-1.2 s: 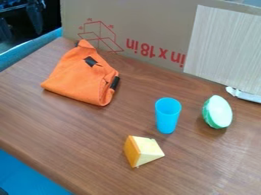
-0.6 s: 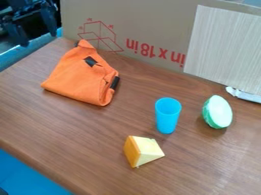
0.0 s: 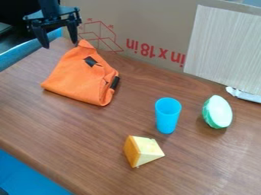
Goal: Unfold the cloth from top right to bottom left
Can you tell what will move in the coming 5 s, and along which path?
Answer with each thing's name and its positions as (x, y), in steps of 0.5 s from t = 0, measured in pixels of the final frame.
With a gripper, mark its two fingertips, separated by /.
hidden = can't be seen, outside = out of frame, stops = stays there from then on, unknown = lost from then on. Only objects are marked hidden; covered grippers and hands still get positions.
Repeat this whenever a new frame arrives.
orange cloth: (82, 77) (82, 77) (82, 77) (82, 77) (82, 77) (82, 77) (81, 77) (81, 77) (80, 78) (76, 80) (71, 86)
black robot gripper: (46, 48)/(75, 43) (61, 49)/(88, 45) (68, 51)/(93, 46) (70, 58)/(95, 53) (73, 64)/(97, 59) (80, 66)/(93, 64) (79, 61)/(89, 60) (78, 55)/(85, 54) (67, 55)/(73, 53) (44, 67)/(50, 64) (27, 95)/(34, 92)

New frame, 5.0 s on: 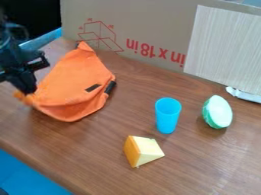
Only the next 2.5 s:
orange cloth: (71, 86) (65, 95) (62, 97) stops
black robot gripper: (27, 95)/(34, 92) (19, 117)/(30, 112) (8, 116)/(36, 108) (1, 115)/(28, 106) (0, 116)/(29, 107) (2, 116)/(36, 108)

